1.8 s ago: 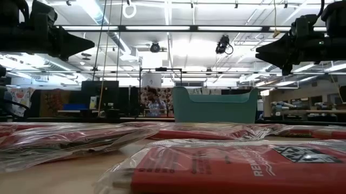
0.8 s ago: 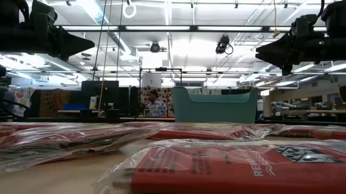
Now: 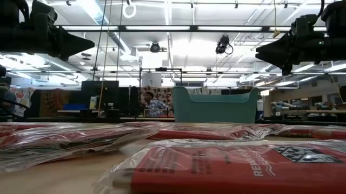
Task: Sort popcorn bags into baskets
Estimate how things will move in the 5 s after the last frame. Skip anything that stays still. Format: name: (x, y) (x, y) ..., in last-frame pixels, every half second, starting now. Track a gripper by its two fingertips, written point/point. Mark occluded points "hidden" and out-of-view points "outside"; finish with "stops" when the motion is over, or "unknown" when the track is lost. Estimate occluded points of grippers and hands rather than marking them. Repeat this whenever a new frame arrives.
robot's left gripper: (95, 46)/(95, 45) (95, 46)/(95, 45) (95, 44)/(94, 43) (93, 44)/(93, 42) (85, 25)/(83, 23) (94, 40)/(94, 39) (115, 46)/(114, 43) (120, 63)/(118, 52) (134, 81)/(128, 76) (147, 111)/(142, 108) (175, 120)/(171, 117)
robot's right gripper: (255, 51)/(254, 56) (255, 51)/(254, 56) (255, 51)/(254, 57) (256, 40)/(255, 48) (256, 36)/(255, 44) (249, 25)/(247, 34) (223, 37)/(223, 43) (214, 32)/(213, 37) (202, 43)/(203, 47) (212, 39)/(213, 44) (220, 38)/(221, 42)

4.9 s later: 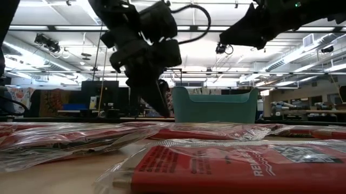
red popcorn bag: (198, 132) (198, 132) (198, 132) (187, 131) (174, 130) (162, 129) (169, 126) (189, 106) (202, 85) (213, 64) (213, 79)
red popcorn bag: (62, 143) (62, 143) (62, 143) (55, 143) (46, 143) (38, 143) stops
robot's left gripper: (170, 118)/(166, 114) (182, 118)/(177, 115) (182, 118)/(176, 113) (179, 133)/(173, 129) (164, 132)/(156, 126) (151, 130)/(142, 117) (153, 124)/(152, 120) (171, 102)/(171, 101) (196, 67)/(196, 67) (203, 59)/(203, 58) (197, 85)/(197, 85)
robot's right gripper: (219, 38)/(220, 42) (235, 45)/(232, 50) (235, 75)/(231, 79) (236, 118)/(229, 117) (237, 146)/(232, 142) (221, 143)/(220, 140) (220, 137)/(220, 133) (230, 66)/(231, 65) (249, 46)/(251, 46) (249, 47)/(252, 47) (254, 45)/(256, 45)

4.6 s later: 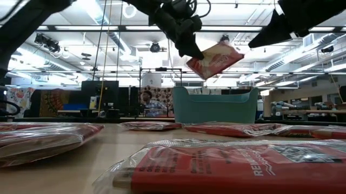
red popcorn bag: (215, 60) (212, 84) (211, 96) (211, 101) hidden hidden hidden hidden hidden hidden hidden
robot's left gripper: (203, 60)/(203, 59) (198, 87)/(198, 87) (197, 90)/(197, 90) (198, 87)/(197, 88) (188, 68)/(184, 62) (175, 67)/(169, 58) (142, 71)/(135, 61) (94, 82)/(84, 77) (40, 83)/(33, 79) outside outside
robot's right gripper: (249, 47)/(252, 47) (254, 44)/(256, 45) (254, 44)/(256, 45) (254, 44)/(256, 45) (255, 48)/(257, 48) (258, 50)/(259, 50) (264, 53)/(265, 53) (244, 47)/(245, 47) (232, 55)/(231, 54) (224, 59)/(224, 56) (212, 58)/(211, 55)

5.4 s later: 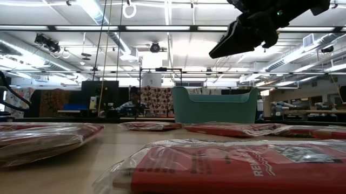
red popcorn bag: hidden hidden hidden (23, 87) (59, 89) (96, 85) (131, 79) (134, 82) (131, 79) (138, 76) (162, 65)
robot's left gripper: outside outside outside outside (13, 73)/(13, 73) (74, 76)/(74, 76) (94, 73)/(93, 72) (130, 50)/(133, 41) (140, 82)/(143, 81) (136, 81)/(137, 80) (167, 66)/(167, 66)
robot's right gripper: (211, 57)/(209, 56) (212, 58)/(210, 57) (213, 59)/(211, 58) (217, 62)/(214, 61) (189, 51)/(183, 50) (161, 66)/(157, 61) (156, 79)/(154, 76) (155, 82)/(155, 81) (153, 77)/(153, 76) (166, 64)/(166, 62) (225, 57)/(222, 54)

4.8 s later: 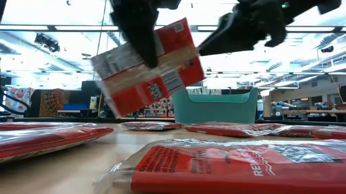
red popcorn bag: (148, 68) (183, 59) (211, 46) (213, 65) (204, 87) hidden hidden hidden hidden hidden hidden
robot's left gripper: (156, 68)/(157, 68) (188, 60)/(188, 60) (217, 41)/(218, 41) (215, 65)/(216, 65) (203, 87)/(205, 88) (218, 71)/(226, 73) (177, 76)/(178, 76) (141, 96)/(134, 101) (87, 89)/(78, 93) outside outside
robot's right gripper: (200, 55)/(197, 53) (247, 51)/(244, 52) (264, 46)/(258, 52) (268, 43)/(261, 49) (268, 42)/(261, 49) (269, 42)/(262, 49) (264, 43)/(257, 47) (252, 41)/(246, 43) (252, 39)/(246, 43) (251, 36)/(245, 40) (249, 38)/(244, 41)

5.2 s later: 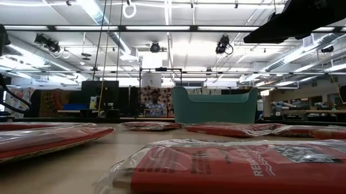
red popcorn bag: (37, 127) (37, 127) (37, 127) (41, 110) (53, 92) (75, 82) (89, 84) (102, 90) (135, 99) (173, 82) (198, 61)
robot's left gripper: outside outside outside outside outside (45, 38)/(44, 38) (56, 35)/(56, 34) (68, 47)/(66, 38) (91, 30)/(91, 24) (118, 48)/(115, 43) (125, 39)/(121, 35)
robot's right gripper: (249, 37)/(243, 41) (249, 37)/(243, 41) (249, 37)/(243, 41) (236, 32)/(227, 34) (175, 43)/(167, 42) (121, 70)/(114, 63) (108, 74)/(106, 71) (117, 92)/(116, 91) (145, 97)/(144, 96) (186, 73)/(185, 72) (200, 46)/(200, 45)

